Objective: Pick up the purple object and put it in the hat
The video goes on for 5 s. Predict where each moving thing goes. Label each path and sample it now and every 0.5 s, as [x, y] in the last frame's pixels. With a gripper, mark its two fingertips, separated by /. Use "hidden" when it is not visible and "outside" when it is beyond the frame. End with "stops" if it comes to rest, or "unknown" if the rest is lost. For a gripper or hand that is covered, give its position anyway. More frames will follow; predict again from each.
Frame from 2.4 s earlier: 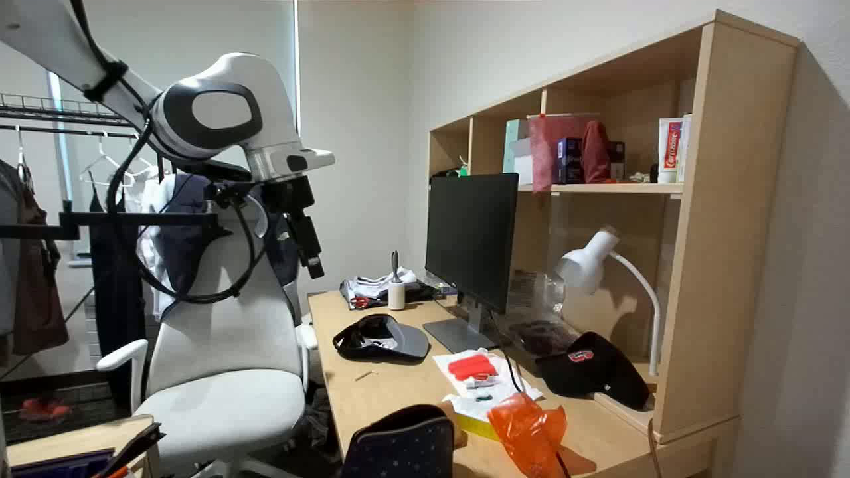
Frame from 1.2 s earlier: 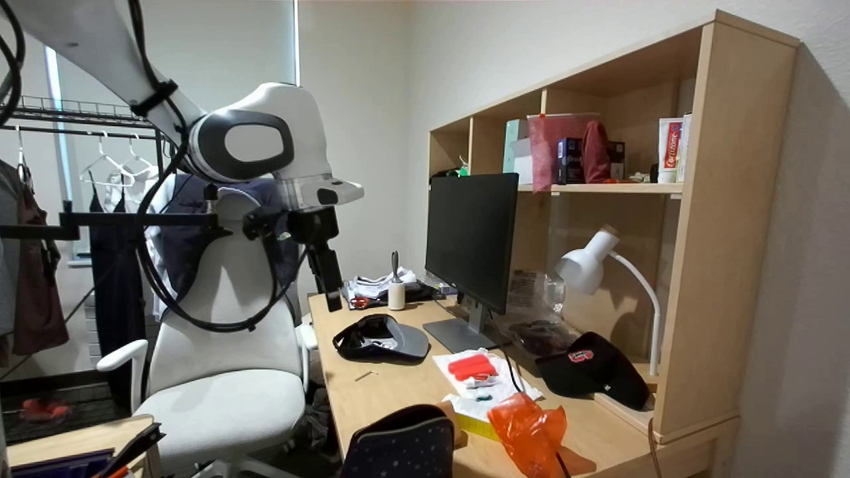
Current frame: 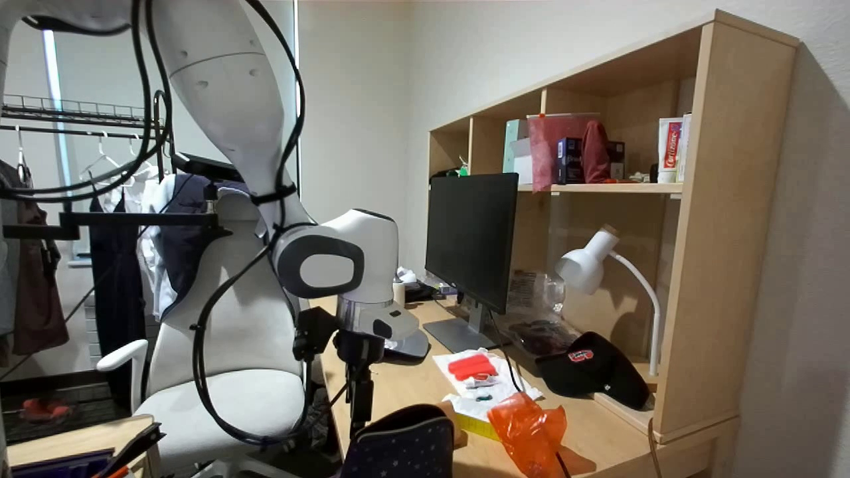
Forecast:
purple cloth: hidden hidden hidden hidden hidden hidden [349, 449] [339, 431] [333, 404] [340, 356] [346, 342]
gripper: [356, 435]/[352, 403] [361, 445]/[357, 411] [357, 457]/[355, 421] outside/[358, 439] outside/[364, 446] [368, 467]/[364, 452] [355, 456]/[355, 453] [357, 433]/[357, 429] [347, 395]/[346, 392] [350, 342]/[349, 339] [351, 338]/[351, 335]

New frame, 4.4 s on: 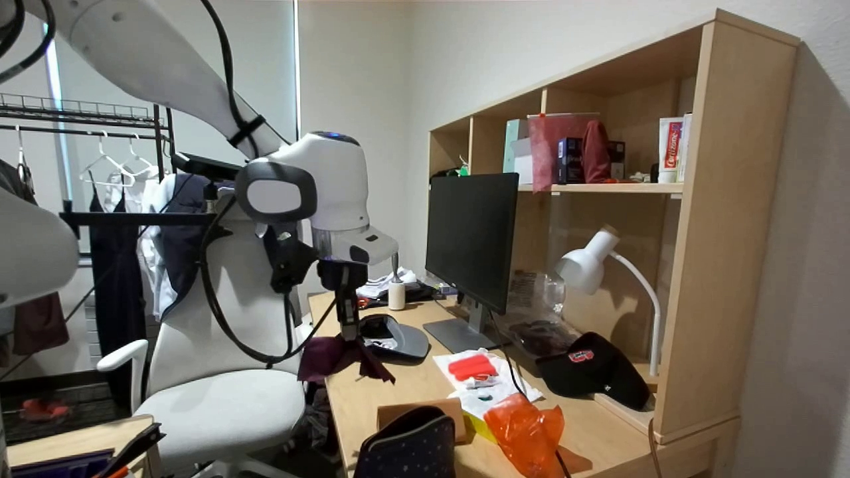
purple cloth: [340, 357] [341, 351] [373, 288] [377, 267] [385, 269] [386, 261] [383, 248] [378, 260] [373, 283] [374, 303] [373, 326]
gripper: [350, 350]/[349, 347] [350, 341]/[350, 339] [380, 279]/[378, 279] [383, 255]/[381, 255] [387, 258]/[385, 258] [395, 249]/[393, 248] [387, 234]/[385, 233] [383, 250]/[380, 249] [377, 272]/[375, 272] [375, 285]/[372, 285] [373, 311]/[370, 311]

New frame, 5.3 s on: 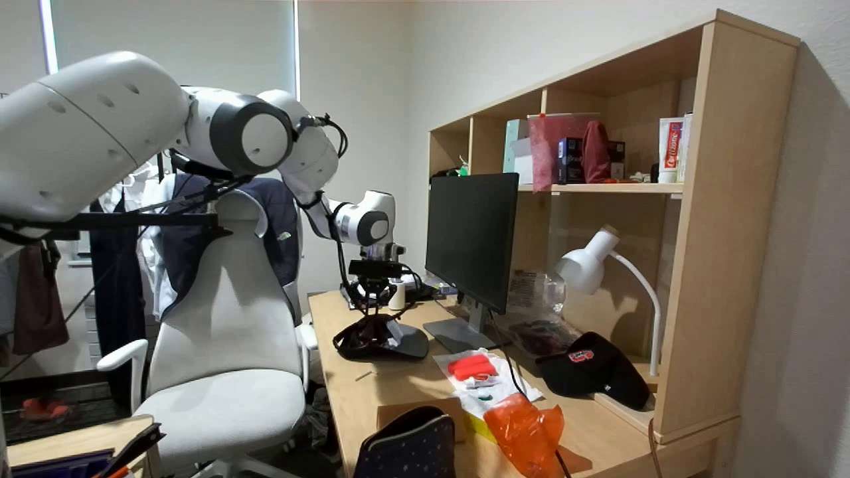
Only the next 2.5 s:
gripper: [376, 316]/[368, 315] [400, 305]/[377, 304] [419, 291]/[389, 286] [396, 291]/[371, 280] [380, 282]/[357, 270] [365, 267]/[343, 253]

